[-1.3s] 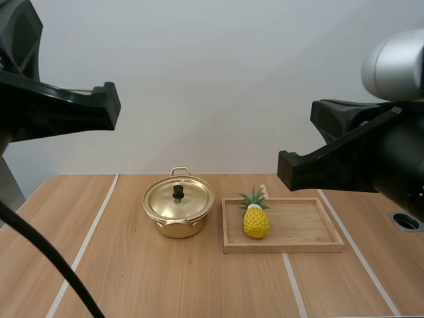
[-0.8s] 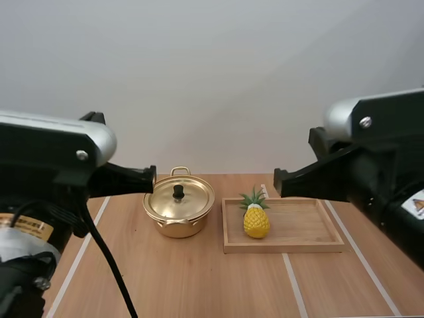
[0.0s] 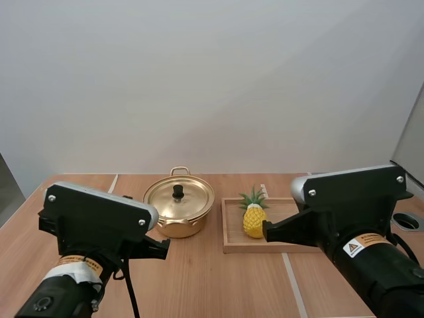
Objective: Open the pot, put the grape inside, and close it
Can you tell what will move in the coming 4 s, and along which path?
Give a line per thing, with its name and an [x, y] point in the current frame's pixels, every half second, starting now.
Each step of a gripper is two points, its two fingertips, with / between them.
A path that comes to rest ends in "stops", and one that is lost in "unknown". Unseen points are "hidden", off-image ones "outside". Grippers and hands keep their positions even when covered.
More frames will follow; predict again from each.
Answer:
robot's left gripper: [128, 203]/[128, 203] [131, 211]/[131, 211] [132, 217]/[132, 217] [134, 227]/[134, 227] stops
robot's right gripper: [300, 196]/[300, 196] [296, 215]/[296, 215] [296, 216]/[296, 216] [293, 233]/[293, 233] [294, 236]/[294, 236] stops

